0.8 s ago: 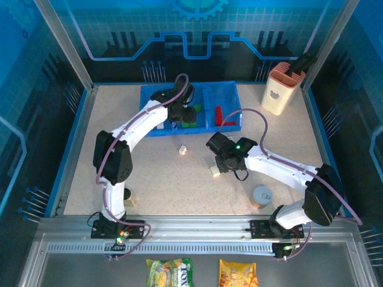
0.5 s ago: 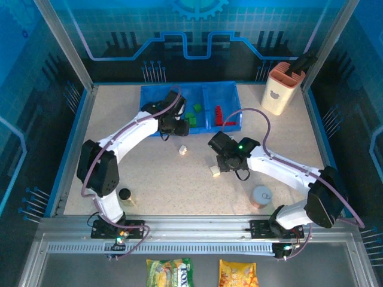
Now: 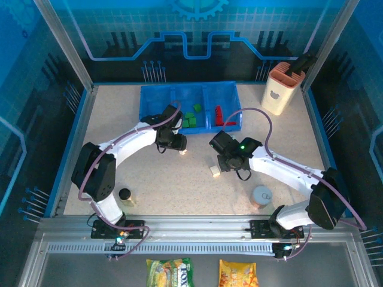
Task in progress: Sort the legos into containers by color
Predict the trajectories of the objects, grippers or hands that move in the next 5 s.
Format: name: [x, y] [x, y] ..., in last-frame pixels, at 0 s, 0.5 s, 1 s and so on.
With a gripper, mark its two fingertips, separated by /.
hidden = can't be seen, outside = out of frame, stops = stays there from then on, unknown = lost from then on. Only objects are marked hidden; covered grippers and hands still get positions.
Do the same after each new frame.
small white lego brick: [183, 150] [183, 150] [183, 150] [182, 150] [175, 140] [162, 122] [163, 122] [167, 123] stops
robot's left gripper: [172, 145]/[182, 146] [178, 149]/[187, 152] [181, 148]/[188, 150] [182, 149]/[186, 151] [175, 138]/[179, 139] [161, 120]/[166, 120] [161, 121]/[166, 121] [163, 122]/[168, 120] [161, 119]/[168, 117] [152, 123]/[160, 121] [142, 139]/[150, 138]
robot's right gripper: [225, 163]/[234, 161] [227, 164]/[236, 162] [229, 165]/[238, 163] [229, 165]/[239, 163] [229, 165]/[238, 163] [229, 164]/[238, 163] [229, 165]/[238, 163] [228, 166]/[237, 164] [225, 166]/[234, 164] [215, 166]/[225, 163] [211, 171]/[220, 167]

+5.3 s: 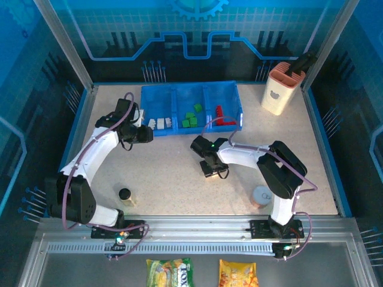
rectangular white lego brick: [215, 171] [214, 172] hidden hidden hidden hidden hidden hidden [160, 121] stops
robot's left gripper: [142, 138]/[150, 137] [141, 135]/[150, 135] [140, 133]/[148, 132] [136, 131]/[145, 130] [133, 129]/[141, 128] [128, 127]/[137, 126] [127, 127]/[136, 126] [122, 127]/[135, 125] [114, 129]/[135, 124] [114, 134]/[134, 126] [116, 142]/[136, 138]
robot's right gripper: [209, 173]/[217, 170] [206, 172]/[213, 169] [183, 162]/[190, 159] [166, 152]/[172, 149] [149, 138]/[155, 135] [147, 126]/[153, 123] [152, 121]/[159, 119] [151, 116]/[163, 111] [190, 117]/[210, 110] [247, 124]/[270, 124] [264, 139]/[285, 142]

